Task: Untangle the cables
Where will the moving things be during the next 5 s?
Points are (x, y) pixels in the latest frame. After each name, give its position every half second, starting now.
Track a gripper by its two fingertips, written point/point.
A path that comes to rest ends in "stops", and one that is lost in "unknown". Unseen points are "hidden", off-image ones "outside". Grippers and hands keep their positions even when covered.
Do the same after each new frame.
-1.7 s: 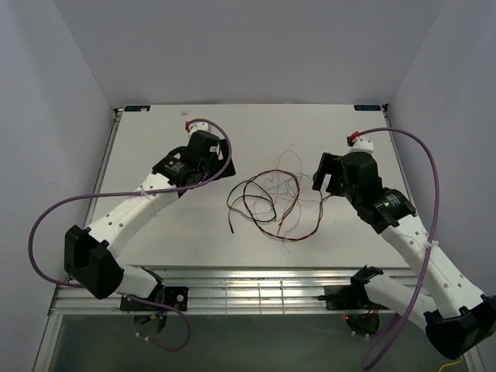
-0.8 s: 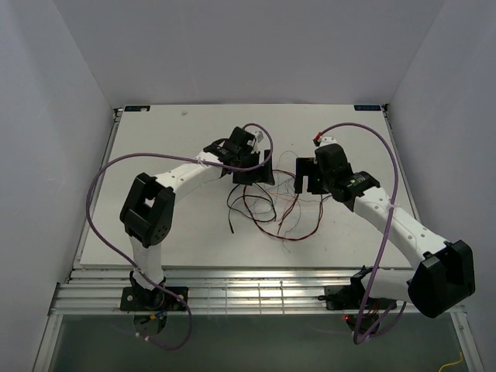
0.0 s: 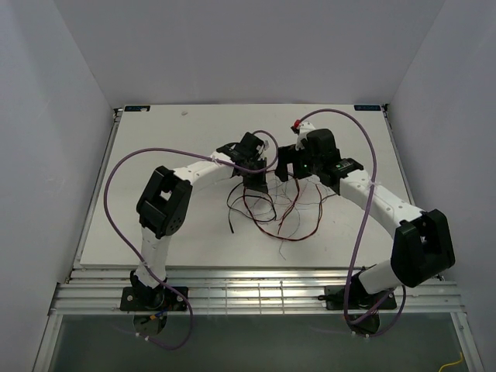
red wire: (281, 205) (281, 205) (281, 205) (280, 204) (274, 201) (269, 198) stops
black wire: (284, 205) (284, 205) (284, 205) (282, 204) (275, 200) (270, 197) stops
thin pink wire: (281, 191) (281, 191) (281, 191) (274, 180) (242, 142) (180, 102) (164, 88) (239, 103) (268, 147) (273, 174) (274, 185)
thin blue wire: (284, 208) (284, 208) (284, 208) (288, 194) (305, 165) (345, 166) (377, 195) (368, 206) (368, 206) (368, 207) (354, 214)
thin blue wire: (278, 198) (278, 198) (278, 198) (277, 193) (264, 174) (206, 155) (155, 144) (210, 138) (251, 171) (268, 188) (273, 194)
robot's left gripper: (267, 192)/(267, 192) (264, 191)/(264, 191) (265, 194)/(265, 194) (259, 185)/(259, 185) (203, 143)/(203, 143) (112, 88)/(112, 88) (115, 82)/(115, 82) (207, 93)/(207, 93) (247, 137)/(247, 137) (234, 193)/(242, 192) (232, 195)/(253, 193)
robot's right gripper: (276, 172)/(296, 166) (262, 177)/(279, 170) (268, 176)/(272, 174) (286, 163)/(286, 163) (358, 116)/(358, 116) (401, 112)/(401, 112) (401, 106)/(401, 106) (376, 102)/(376, 102) (372, 97)/(372, 97) (356, 168)/(379, 179) (346, 196)/(361, 206)

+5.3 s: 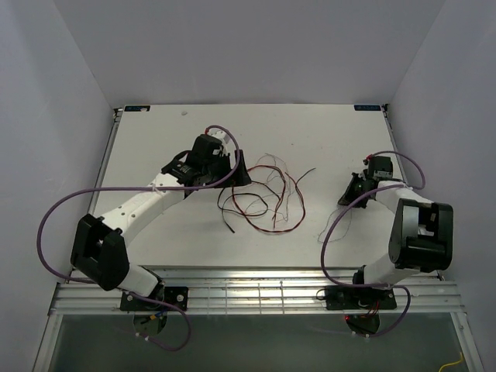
thin pink wire: (274, 185) (274, 185) (274, 185) (274, 185) (274, 185) (274, 185) (274, 185) (271, 172) (256, 165) (212, 143) (209, 104)
thin blue wire: (339, 221) (309, 196) (301, 159) (346, 117) (354, 143) (345, 151) (356, 148) stops
thin blue wire: (273, 194) (273, 194) (273, 194) (273, 194) (273, 194) (273, 194) (274, 194) (298, 184) (336, 158) (373, 138) (369, 135)
robot's left gripper: (228, 183)/(250, 181) (226, 184)/(248, 182) (224, 191)/(247, 188) (225, 188)/(247, 186) (230, 182)/(253, 181) (229, 181)/(250, 176) (241, 188)/(253, 184) (246, 182)/(246, 182) (234, 178)/(234, 178) (200, 142)/(200, 142) (187, 113)/(187, 113)
robot's right gripper: (340, 202)/(340, 202) (298, 169)/(298, 169) (287, 116)/(287, 116) (342, 75)/(342, 75) (345, 114)/(355, 116) (306, 130)/(327, 124) (277, 189)/(279, 187) (293, 160)/(293, 160) (354, 120)/(354, 120) (396, 104)/(396, 104) (381, 102)/(381, 102)

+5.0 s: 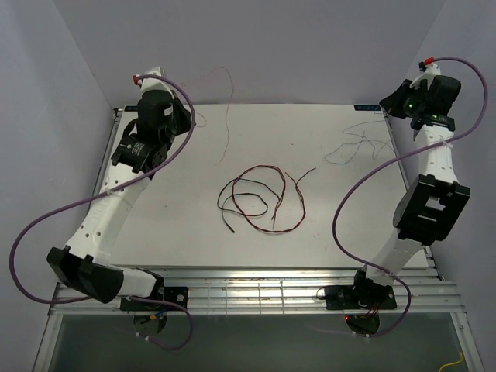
flat black cable: (244, 202) (244, 202) (244, 202) (244, 202) (244, 202) (244, 202) (244, 202) (244, 202) (244, 202) (241, 198) (224, 148)
thin pink wire: (209, 105) (178, 78) (171, 104) (263, 84) (278, 127) (274, 138) stops
thin blue wire: (370, 135) (352, 146) stops
robot's left gripper: (187, 113)/(187, 113) (168, 88)/(168, 88) (171, 96)/(171, 96) (239, 91)/(239, 91) (263, 134)/(263, 134) (256, 135)/(271, 128) (244, 124)/(267, 124) (209, 199)/(232, 200) (212, 202)/(227, 202) (218, 202)/(218, 202) (204, 146)/(204, 146)
robot's right gripper: (381, 102)/(381, 102) (357, 126)/(366, 130) (364, 104)/(384, 110) (355, 132)/(375, 138) (357, 135)/(378, 142) (353, 143)/(375, 149) (320, 164)/(342, 164) (319, 175)/(340, 175) (318, 176)/(340, 176) (312, 183)/(334, 180) (313, 185)/(335, 183)

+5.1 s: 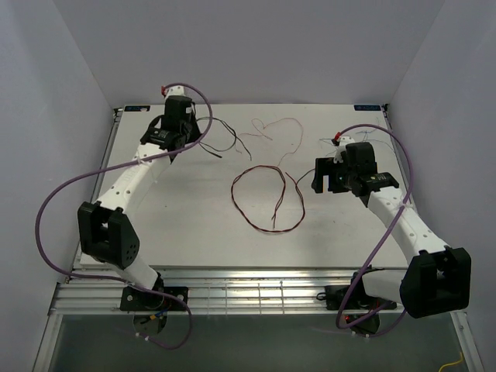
flat black cable: (219, 136) (189, 114) (185, 132) stops
robot's left gripper: (194, 132)/(194, 132) (172, 118)/(172, 118) (163, 138)/(182, 129) (175, 141)/(196, 131) (180, 140)/(200, 129) (190, 140)/(211, 131) (249, 177)/(264, 177) (276, 186)/(293, 187) (258, 189)/(278, 188) (256, 194)/(276, 193) (270, 183)/(288, 181)
robot's right gripper: (313, 185)/(335, 183) (309, 185)/(331, 184) (304, 186)/(327, 187) (298, 165)/(317, 170) (301, 176)/(305, 177) (303, 184)/(303, 184) (297, 173)/(297, 173) (297, 178)/(297, 178) (302, 207)/(312, 207) (304, 209)/(304, 209) (295, 198)/(295, 198)

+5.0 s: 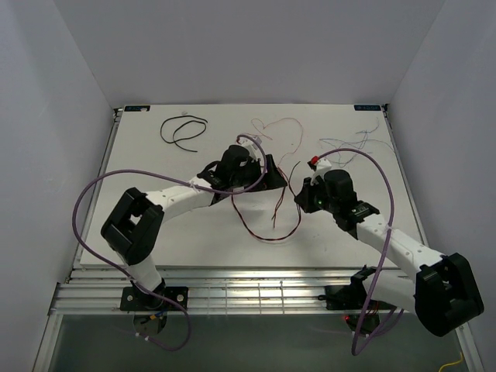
red wire: (268, 202) (267, 202) (264, 203) (259, 204) (258, 203) (258, 203) (260, 201) (267, 189) (283, 113) (264, 113) (248, 82)
black wire: (268, 201) (267, 200) (264, 202) (261, 204) (260, 203) (260, 203) (261, 201) (272, 192) (332, 121) (323, 105) (312, 112)
thin pink wire: (271, 137) (271, 137) (271, 137) (271, 137) (271, 137) (271, 137) (271, 137) (271, 137) (275, 137) (288, 143) (289, 143)
robot's left gripper: (268, 186)/(286, 184) (276, 176)/(290, 173) (288, 174)/(288, 174) (286, 180)/(286, 180) (288, 180)/(288, 180) (290, 182)/(290, 182) (293, 179)/(293, 179) (277, 147)/(277, 147) (185, 35)/(185, 35) (129, 6)/(129, 6) (106, 1)/(106, 1)
robot's right gripper: (296, 198)/(296, 198) (292, 198)/(292, 198) (290, 200)/(296, 198) (291, 185)/(312, 187) (284, 185)/(302, 188) (276, 187)/(291, 191) (272, 194)/(278, 195) (315, 166)/(315, 166) (422, 78)/(422, 78) (468, 49)/(468, 49) (490, 49)/(490, 49)

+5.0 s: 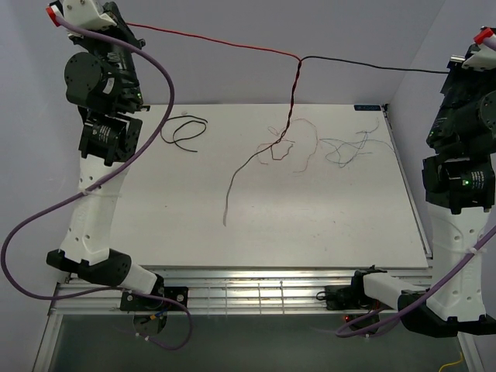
red wire: (246, 80) (262, 112) (249, 143) (247, 154) (235, 159) (227, 163) (234, 172) (235, 173) (237, 163) (248, 175) (249, 195)
black wire: (310, 112) (331, 113) (309, 132) (296, 149) (269, 170) (244, 182) (245, 184) (245, 187) (255, 178) (259, 177) (256, 193)
thin pink wire: (289, 143) (290, 143) (290, 143) (290, 143) (287, 143) (278, 142) (276, 143) (276, 142) (270, 142) (262, 145) (257, 149)
robot's left gripper: (108, 2)/(108, 2) (95, 13)/(95, 13) (116, 28)/(116, 28) (159, 25)/(159, 25) (185, 31)/(185, 31) (199, 60)/(199, 60) (199, 79)/(199, 79) (200, 82)/(200, 82) (163, 112)/(165, 112) (173, 170)/(190, 154) (210, 160)/(222, 158)
robot's right gripper: (488, 48)/(488, 48) (492, 54)/(492, 54) (448, 50)/(448, 50) (372, 101)/(372, 101) (316, 161)/(330, 160) (274, 169)/(288, 144) (236, 188)/(237, 161) (215, 181)/(214, 174) (239, 157)/(239, 157) (264, 133)/(264, 133) (264, 158)/(264, 158)

